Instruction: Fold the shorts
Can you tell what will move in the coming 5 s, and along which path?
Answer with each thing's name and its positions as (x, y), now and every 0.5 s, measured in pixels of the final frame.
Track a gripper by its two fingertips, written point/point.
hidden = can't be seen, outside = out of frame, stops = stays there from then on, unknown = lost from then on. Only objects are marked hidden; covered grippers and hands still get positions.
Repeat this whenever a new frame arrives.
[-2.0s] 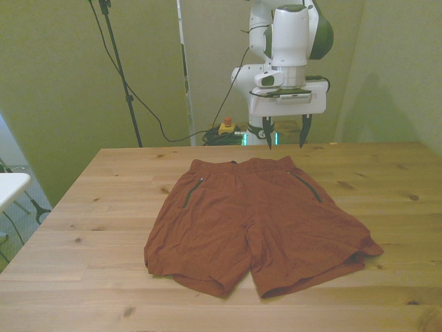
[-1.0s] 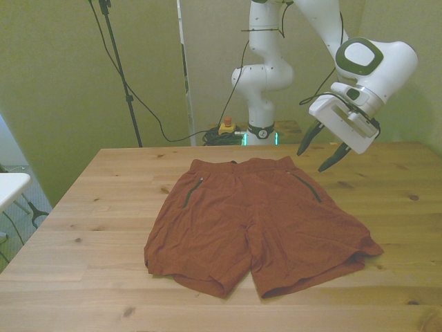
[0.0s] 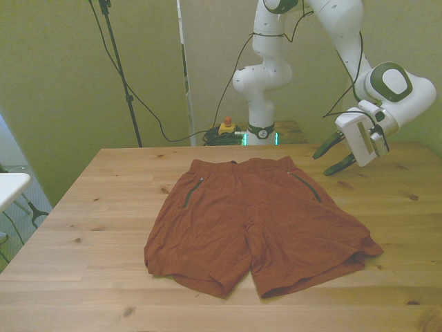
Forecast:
rust-orange shorts: (254, 228) (254, 228) (254, 228) (254, 228) (254, 228) (253, 226) (245, 222) (218, 218) (211, 221) stops
gripper: (315, 156)/(325, 172) (282, 154)/(292, 171) (266, 161)/(279, 179) (277, 170)/(286, 180) (283, 175)/(287, 179) (282, 171)/(282, 172) (252, 147)/(252, 147) (196, 140)/(196, 140) (188, 160)/(188, 160) (193, 157)/(200, 163) (184, 131)/(199, 145)

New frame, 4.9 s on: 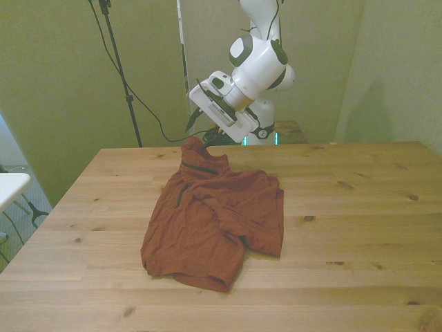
gripper: (189, 134)/(202, 146) (174, 130)/(192, 147) (220, 153)/(243, 168) (249, 161)/(268, 173) (253, 162)/(270, 173) (243, 172)/(260, 184) (251, 179)/(268, 191) (266, 188)/(278, 195) (270, 194)/(274, 197) (264, 197)/(264, 197) (212, 177)/(212, 177)

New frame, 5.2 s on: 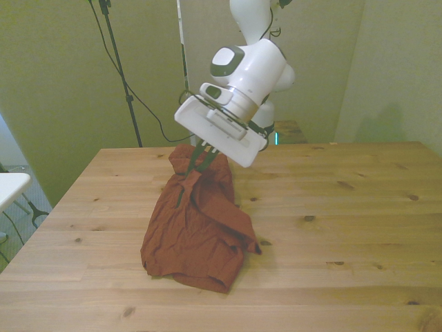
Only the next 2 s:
rust-orange shorts: (198, 222) (190, 221) (181, 222) stops
gripper: (186, 180)/(186, 180) (127, 194)/(127, 194) (112, 231)/(112, 231) (131, 202)/(143, 210) (239, 160)/(264, 168)

